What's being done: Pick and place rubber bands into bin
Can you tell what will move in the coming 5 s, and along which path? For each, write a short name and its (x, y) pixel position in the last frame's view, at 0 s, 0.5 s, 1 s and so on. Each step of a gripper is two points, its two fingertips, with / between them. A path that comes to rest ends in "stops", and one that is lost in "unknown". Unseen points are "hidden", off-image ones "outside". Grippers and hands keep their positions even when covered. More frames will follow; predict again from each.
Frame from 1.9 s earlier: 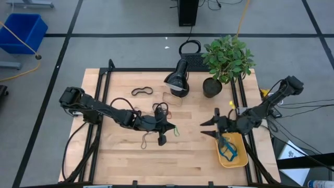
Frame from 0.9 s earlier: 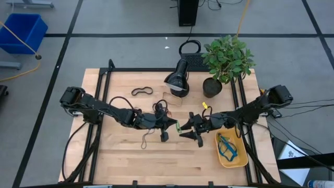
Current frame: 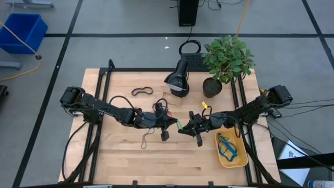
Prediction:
green rubber band: (180, 125) (183, 125) (210, 132) hidden hidden hidden hidden hidden hidden hidden (227, 140)
robot's left gripper: (178, 120)/(178, 121) (175, 119)/(177, 126) (171, 119)/(173, 126) (171, 114)/(174, 121) (171, 114)/(174, 120) (171, 114)/(174, 120) (171, 114)/(174, 121) (171, 114)/(174, 121) (171, 114)/(174, 121) (171, 122)/(172, 129) (150, 125)/(153, 131)
robot's right gripper: (178, 131)/(178, 131) (181, 130)/(181, 130) (209, 131)/(209, 131) (230, 137)/(230, 137) (227, 144)/(227, 144) (228, 142)/(228, 142) (227, 144)/(228, 141) (228, 147)/(228, 141) (226, 146)/(226, 141) (217, 143)/(215, 137) (206, 130)/(205, 124)

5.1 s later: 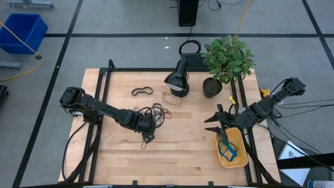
gray rubber band: (147, 138) (147, 138) (147, 138) (147, 138) (149, 137) (156, 128) (167, 124) (177, 119) (178, 118) (179, 117) (183, 116)
robot's left gripper: (147, 125)/(151, 131) (143, 131)/(148, 136) (142, 134)/(146, 139) (143, 136)/(144, 138) (145, 137)/(145, 138) (155, 132)/(155, 132) (173, 126)/(173, 126) (177, 121)/(177, 121) (178, 120)/(178, 120) (178, 119)/(178, 119) (178, 117)/(179, 118)
robot's right gripper: (205, 129)/(204, 122) (202, 129)/(201, 123) (202, 128)/(201, 122) (202, 128)/(201, 122) (202, 128)/(201, 122) (202, 128)/(201, 122) (200, 128)/(199, 121) (189, 129)/(189, 123) (179, 128)/(178, 122) (176, 126)/(176, 122) (177, 124)/(177, 124)

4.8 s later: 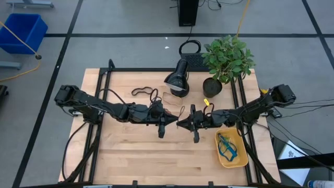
gray rubber band: (180, 116) (187, 115) (198, 119) (215, 131) (225, 142) stops
robot's left gripper: (178, 117)/(179, 118) (178, 116)/(179, 120) (174, 119)/(175, 125) (174, 118)/(175, 125) (174, 115)/(176, 121) (174, 115)/(175, 121) (173, 116)/(174, 122) (170, 116)/(171, 122) (162, 115)/(163, 121) (151, 112)/(152, 118) (151, 115)/(152, 121)
robot's right gripper: (176, 124)/(176, 124) (182, 121)/(182, 121) (202, 125)/(202, 125) (224, 131)/(224, 131) (233, 140)/(233, 140) (230, 140)/(230, 140) (229, 141)/(229, 141) (229, 145)/(230, 139) (224, 143)/(225, 138) (219, 139)/(219, 133) (217, 138)/(217, 132)

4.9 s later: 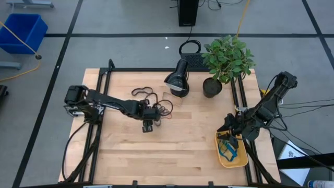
robot's left gripper: (151, 114)/(152, 120) (152, 117)/(152, 123) (152, 120)/(152, 121) (151, 122)/(151, 122) (155, 126)/(155, 126) (171, 129)/(171, 130) (174, 131)/(174, 132) (174, 132)/(174, 132) (174, 132)/(174, 132) (174, 131)/(174, 132) (173, 129)/(173, 136)
robot's right gripper: (217, 137)/(217, 132) (217, 138)/(217, 132) (217, 137)/(217, 132) (217, 138)/(217, 132) (216, 136)/(216, 131) (203, 132)/(202, 125) (184, 130)/(185, 122) (175, 129)/(175, 122) (170, 130)/(170, 125) stops

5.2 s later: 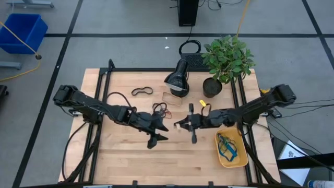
tan rubber band: (177, 127) (198, 126) (221, 142) (231, 147) stops
robot's left gripper: (169, 131)/(169, 139) (161, 125)/(163, 133) (162, 120)/(164, 127) (162, 117)/(165, 124) (162, 117)/(165, 124) (162, 117)/(165, 124) (162, 117)/(165, 124) (162, 117)/(165, 124) (162, 117)/(165, 124) (164, 113)/(167, 120) (160, 114)/(163, 121)
robot's right gripper: (174, 124)/(174, 124) (194, 123)/(194, 123) (218, 139)/(218, 139) (234, 145)/(234, 145) (231, 140)/(231, 140) (229, 141)/(229, 141) (229, 143)/(230, 141) (230, 142)/(231, 138) (216, 127)/(217, 122) (213, 126)/(213, 121) (212, 126)/(212, 121)

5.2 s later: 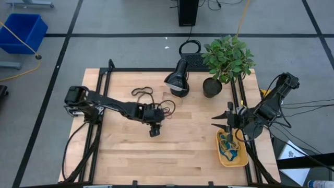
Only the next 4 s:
thin black rubber band: (157, 114) (157, 114) (157, 114) (157, 116) (158, 121) (161, 123) (164, 125) stops
robot's left gripper: (160, 118)/(162, 126) (158, 120)/(159, 128) (157, 123)/(158, 127) (156, 129)/(156, 129) (160, 129)/(160, 129) (170, 123)/(170, 124) (172, 122)/(172, 122) stops
robot's right gripper: (212, 124)/(212, 119) (211, 122)/(211, 118) (209, 125)/(209, 120) (209, 125)/(209, 121) (209, 125)/(209, 121) (207, 126)/(207, 122) (196, 119)/(197, 114) (179, 122)/(180, 118) (172, 121)/(172, 117)

